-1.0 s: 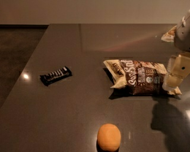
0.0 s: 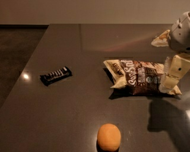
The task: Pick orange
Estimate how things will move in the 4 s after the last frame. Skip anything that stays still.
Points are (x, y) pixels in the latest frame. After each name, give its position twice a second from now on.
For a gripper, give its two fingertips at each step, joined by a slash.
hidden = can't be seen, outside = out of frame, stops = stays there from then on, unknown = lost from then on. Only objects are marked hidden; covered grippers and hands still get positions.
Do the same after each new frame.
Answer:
orange: (109, 137) (109, 137) (109, 137) (109, 137) (109, 137) (109, 137) (109, 137) (109, 136) (108, 132)
robot gripper: (152, 44)/(161, 91) (139, 53)/(161, 107) (127, 66)/(162, 131) (110, 85)/(151, 147) (96, 99)/(138, 151) (92, 105)/(130, 151) (92, 107)/(126, 151) (96, 117)/(117, 151) (97, 121)/(113, 150)

